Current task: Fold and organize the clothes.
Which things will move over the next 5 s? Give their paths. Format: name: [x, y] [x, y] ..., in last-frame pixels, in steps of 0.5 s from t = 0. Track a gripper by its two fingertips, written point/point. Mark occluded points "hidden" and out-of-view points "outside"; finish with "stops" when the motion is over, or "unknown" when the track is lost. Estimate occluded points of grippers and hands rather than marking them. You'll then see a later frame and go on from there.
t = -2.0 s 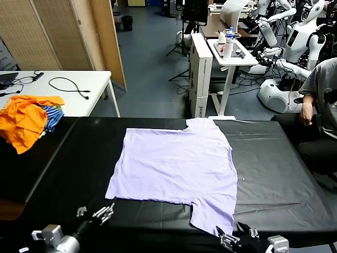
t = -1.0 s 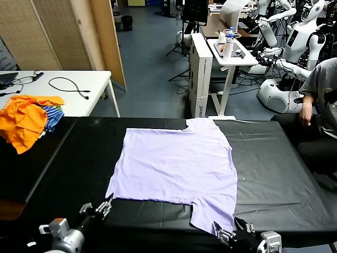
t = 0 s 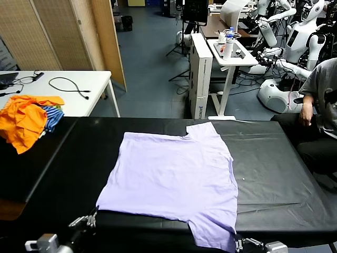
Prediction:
lavender T-shirt: [176, 181] [175, 174] [174, 167] [173, 162] [174, 162] [174, 162] [173, 163] [171, 167] [167, 178] [164, 185] [164, 185]
robot's left gripper: [98, 203]/[100, 203] [101, 180]/[102, 180] [105, 169]/[107, 169] [109, 166]/[110, 166] [108, 164]/[115, 164] [99, 175]/[119, 175] [103, 179]/[117, 179] [99, 188]/[101, 188] [93, 205]/[95, 205] [85, 212]/[98, 211] [82, 190]/[105, 189]
robot's right gripper: [228, 217]/[225, 217] [227, 182]/[225, 182] [227, 165]/[226, 165] [225, 163]/[223, 163] [234, 167]/[218, 170] [239, 180]/[219, 184] [228, 187]/[226, 187] [229, 197]/[227, 198] [228, 209]/[226, 210] [238, 214]/[215, 222] [239, 182]/[217, 187]

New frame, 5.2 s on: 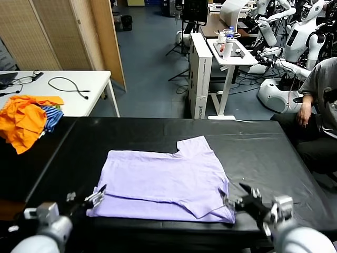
lavender T-shirt: [164, 185] [164, 185] [164, 185] [164, 185] [164, 185] [163, 185] [162, 186] [162, 189] [161, 193] [160, 195] [160, 195]
robot's left gripper: [92, 179]/[113, 178] [104, 156]/[122, 154] [110, 150]/[126, 149] [109, 150]/[125, 149] [108, 150]/[123, 149] [115, 150]/[117, 150] [111, 147]/[113, 147] [107, 150]/[109, 150] [108, 164]/[110, 164] [105, 178]/[107, 178] [92, 184]/[108, 185]
robot's right gripper: [240, 164]/[220, 167] [231, 146]/[212, 148] [225, 144]/[208, 146] [219, 145]/[202, 147] [215, 144]/[201, 147] [207, 147]/[206, 147] [209, 144]/[207, 145] [216, 145]/[214, 145] [223, 167]/[221, 167] [220, 188]/[219, 189] [231, 189]/[210, 197]

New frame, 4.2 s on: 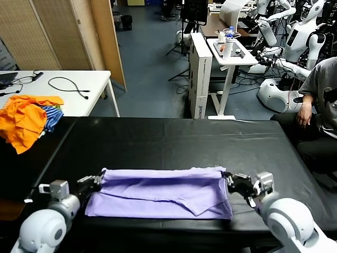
robot's left gripper: [106, 171]/[108, 171] [104, 181]/[106, 181] [86, 180]/[108, 180] [93, 166]/[113, 165] [94, 174]/[113, 173] [105, 175]/[108, 175] [107, 169]/[109, 168] [94, 173]/[114, 172] [92, 182]/[111, 179] [98, 187]/[116, 183] [104, 185]/[107, 184]
robot's right gripper: [222, 175]/[220, 176] [222, 192]/[215, 194] [235, 181]/[213, 187] [237, 169]/[217, 170] [233, 170]/[215, 170] [222, 172]/[220, 172] [227, 167]/[217, 167] [241, 168]/[221, 169] [239, 176]/[218, 178] stops

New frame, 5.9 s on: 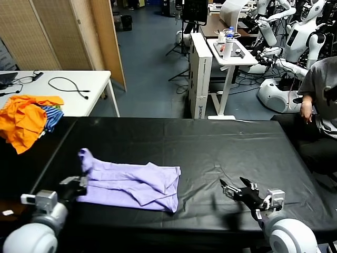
lavender T-shirt: [130, 186] [142, 185] [144, 187] [147, 187] [149, 187] stops
robot's left gripper: [89, 167]/[93, 168] [136, 169]/[140, 169] [151, 177]/[154, 177] [158, 176]/[161, 177] [160, 177]/[172, 178] [134, 160]/[154, 160] [117, 165]/[138, 165] [114, 167]/[135, 167] [111, 167]/[132, 166] [113, 174]/[130, 170] [119, 176]/[134, 172]
robot's right gripper: [240, 176]/[220, 177] [244, 178]/[223, 179] [242, 178]/[222, 179] [241, 180]/[221, 181] [236, 177]/[216, 179] [211, 175]/[192, 179] [184, 173]/[166, 179] [176, 179]/[175, 180] [194, 172]/[176, 177] [207, 163]/[187, 167] [211, 161]/[192, 165]

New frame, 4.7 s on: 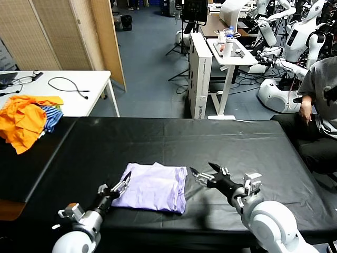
lavender T-shirt: [152, 188] [151, 187] [149, 187] [122, 181] [97, 173] [102, 170] [126, 175] [139, 182] [141, 182] [148, 180] [153, 179]
robot's left gripper: [115, 174]/[132, 171] [120, 178]/[135, 174] [127, 177]/[133, 175] [107, 171]/[109, 171] [56, 149]/[59, 149] [106, 156]/[108, 156] [156, 166]/[158, 166] [142, 163]/[162, 165] [128, 161]/[149, 163] [119, 162]/[140, 163] [116, 164]/[137, 164]
robot's right gripper: [208, 161]/[189, 165] [212, 160]/[193, 164] [212, 160]/[193, 164] [217, 163]/[198, 166] [216, 166]/[197, 169] [219, 167]/[199, 170] [222, 164]/[203, 167] [203, 173]/[185, 175] [183, 184]/[166, 185] [179, 179]/[177, 179] [200, 167]/[188, 169]

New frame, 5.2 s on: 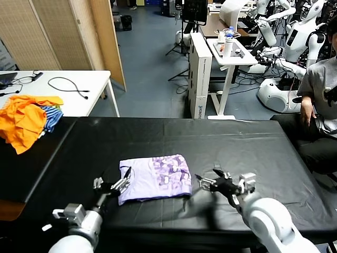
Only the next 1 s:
robot's left gripper: [114, 165]/[135, 165] [104, 182]/[127, 182] [91, 202]/[116, 202]
robot's right gripper: [209, 168]/[191, 172] [233, 168]/[211, 172] [254, 187]/[228, 189]

